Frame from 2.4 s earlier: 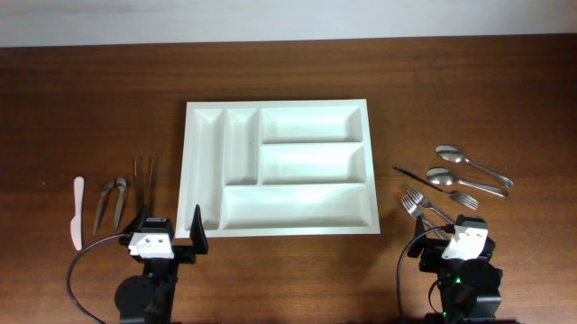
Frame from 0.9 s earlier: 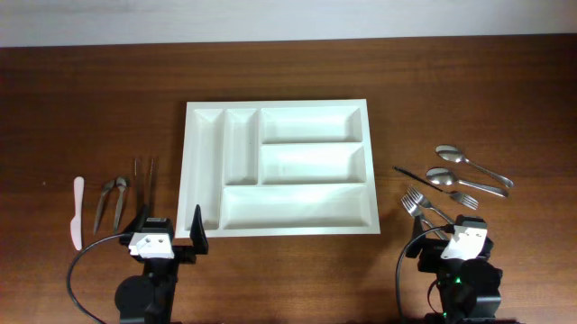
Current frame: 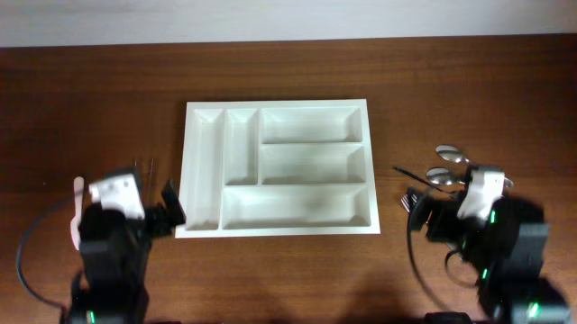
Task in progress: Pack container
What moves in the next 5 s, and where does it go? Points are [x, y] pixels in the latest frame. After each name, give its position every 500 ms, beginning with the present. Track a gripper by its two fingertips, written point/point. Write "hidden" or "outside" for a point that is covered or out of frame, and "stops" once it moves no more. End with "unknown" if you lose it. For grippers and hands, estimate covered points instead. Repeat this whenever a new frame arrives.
large steel spoon: [472, 164] [472, 164] [472, 164] [472, 164] [472, 164] [470, 164] [446, 146] [407, 115] [317, 108] [312, 124] [308, 132]
large steel spoon: [463, 182] [463, 182] [463, 182] [463, 182] [463, 182] [461, 186] [461, 190] stops
robot's left gripper: [116, 190]/[168, 179] [85, 145]/[134, 133] [91, 149]/[136, 136] stops
robot's right gripper: [412, 186]/[460, 190] [449, 145]/[502, 152] [466, 138]/[511, 152] [473, 141]/[512, 133] [459, 166]/[481, 155] [461, 164]/[467, 161] [465, 157]/[465, 157] [435, 111]/[435, 111] [306, 104]/[306, 104] [302, 128]/[304, 114] [355, 112]/[367, 93]

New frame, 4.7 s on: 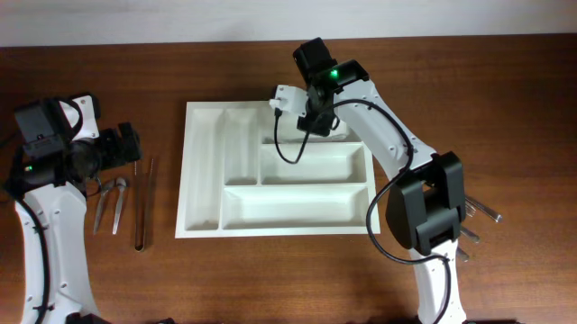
robot's right gripper: [308, 127]/[312, 111] [425, 103]/[447, 90] [465, 152]/[484, 158] [455, 147]/[486, 167] [458, 135]/[509, 154] [445, 185]/[480, 216] [474, 177]/[491, 217] [474, 163]/[505, 193] [456, 179]/[487, 171] [451, 191]/[474, 180] [448, 197]/[464, 190]

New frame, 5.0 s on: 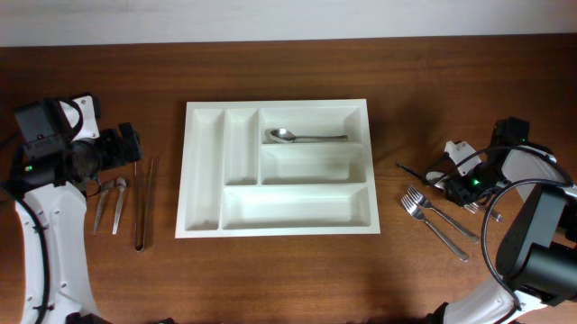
large steel spoon: [461, 194] [461, 194] [461, 194] [463, 191] [463, 191] [463, 191] [458, 189] [467, 168] [422, 152] [362, 139] [314, 129]
robot's right gripper: [448, 197]/[464, 190] [443, 202]/[462, 193] [445, 191]/[462, 184] [447, 185]/[464, 177] [446, 188]/[463, 181] [446, 189]/[460, 184] [453, 184]/[455, 184] [464, 162]/[464, 162] [355, 99]/[355, 99] [306, 110]/[306, 109] [312, 130]/[318, 113]

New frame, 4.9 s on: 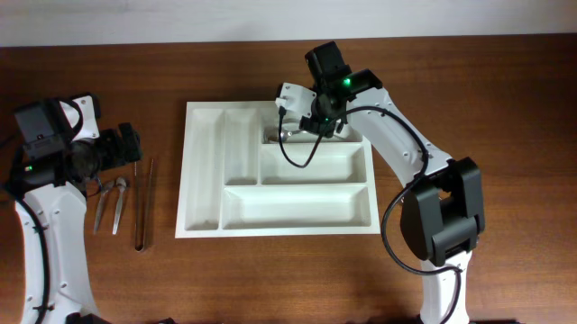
slim dark-handled fork: hidden [435, 190] [435, 190] [435, 190] [435, 190] [435, 191] [440, 191] [456, 183] [443, 149] [348, 117] [301, 162]
robot's right gripper: [306, 126]/[311, 109] [397, 98]/[417, 81] [467, 145]/[490, 146] [432, 172]/[448, 168] [436, 191]/[451, 186] [440, 205]/[454, 200] [449, 205]/[459, 202] [456, 206]/[456, 206] [461, 150]/[462, 150] [342, 133]/[342, 133] [324, 168]/[324, 168]

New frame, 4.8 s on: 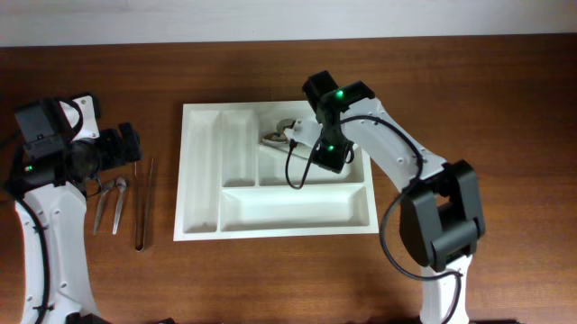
steel dinner fork: hidden [441, 212] [441, 212] [441, 212] [441, 212] [443, 214] [433, 202] [407, 170] [381, 139] [321, 152] [309, 167]
robot's right gripper: [326, 163]/[326, 162] [330, 174]/[333, 166] [366, 152]/[375, 137] [443, 143]/[465, 138] [427, 204]/[447, 204] [433, 208]/[448, 203] [432, 214]/[446, 210] [439, 205]/[439, 204] [394, 119]/[394, 118] [309, 161]/[309, 161] [302, 170]/[301, 149]

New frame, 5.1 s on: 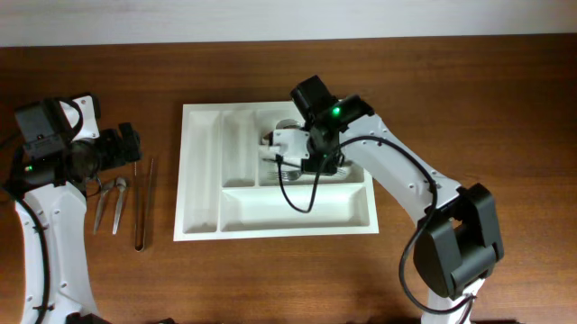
steel dinner fork: hidden hidden [429, 229] [429, 229] [429, 229] [429, 229] [429, 229] [429, 229] [432, 222] [428, 187] [355, 173]
robot's right gripper: [310, 169]/[310, 147] [381, 154]/[398, 138] [397, 208]/[410, 206] [416, 207]/[436, 200] [425, 217]/[454, 211] [422, 234]/[444, 230] [426, 225]/[443, 221] [419, 225]/[437, 220] [427, 223]/[429, 222] [437, 144]/[437, 144] [320, 145]/[320, 144]

